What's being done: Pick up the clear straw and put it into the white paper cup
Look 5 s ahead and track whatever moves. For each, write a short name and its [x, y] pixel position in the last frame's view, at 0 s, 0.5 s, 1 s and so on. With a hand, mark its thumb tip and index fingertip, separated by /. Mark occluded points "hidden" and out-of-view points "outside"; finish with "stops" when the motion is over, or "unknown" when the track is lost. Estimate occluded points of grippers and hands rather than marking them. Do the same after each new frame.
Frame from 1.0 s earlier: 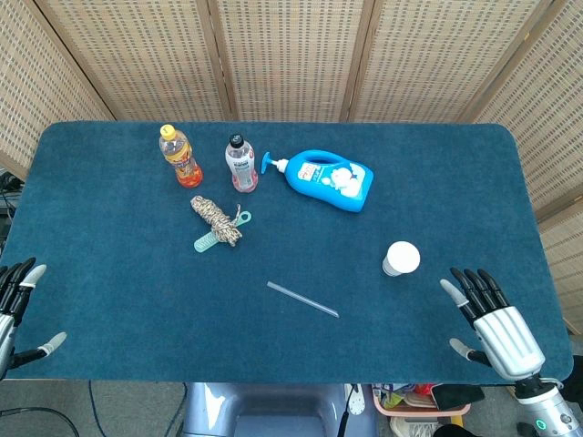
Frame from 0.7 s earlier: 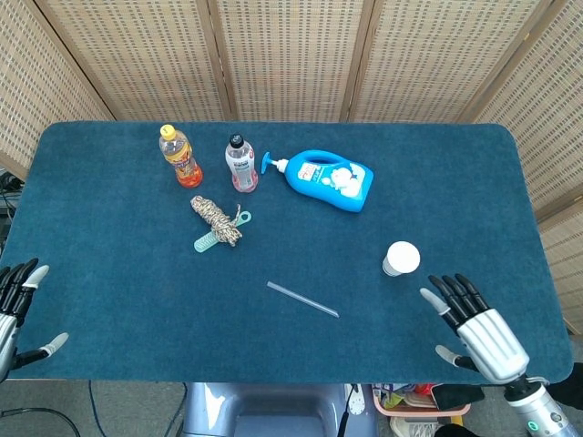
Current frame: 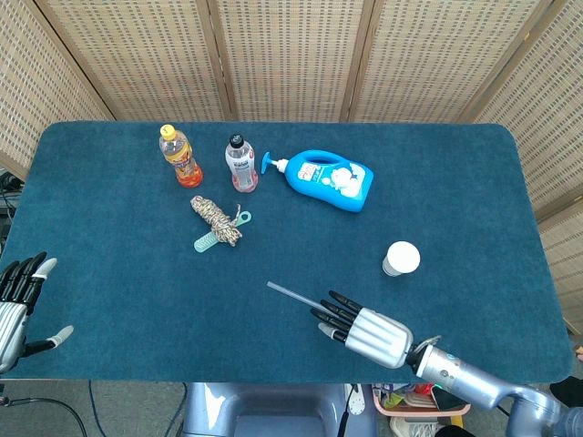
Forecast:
clear straw: [302, 300] [302, 300] [302, 300] [315, 287] [315, 289] [315, 289] [315, 289] [315, 289] [317, 288] [315, 281] [306, 272]
right robot hand: [328, 331]/[319, 325] [306, 322]/[297, 318] [312, 319]/[307, 313] [328, 301]/[323, 295] [316, 295]/[308, 285] [310, 292]/[300, 272] [291, 296]/[288, 279] [294, 291]/[291, 278] [299, 290]/[297, 279] [299, 285]/[297, 279] [288, 277]/[286, 270]

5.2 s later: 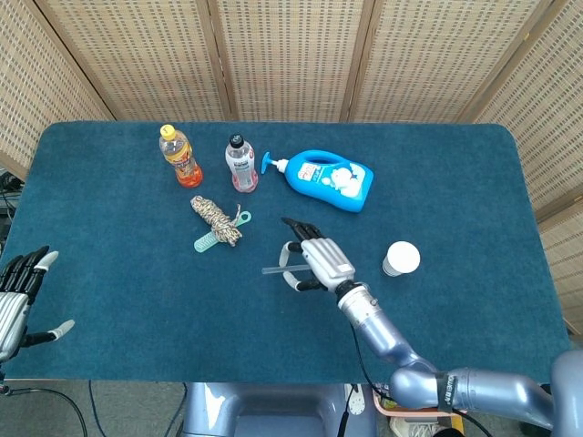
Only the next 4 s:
clear straw: [302, 268] [341, 240] [388, 228] [389, 233] [387, 238] [387, 242] [388, 248] stops
right robot hand: [284, 273]/[281, 266] [329, 235]/[326, 227] [381, 220]/[380, 213] [383, 226]/[383, 219] [381, 230]/[380, 224] [380, 235]/[379, 229] [378, 243]/[379, 233] [375, 251]/[380, 225] [392, 263]/[400, 209]

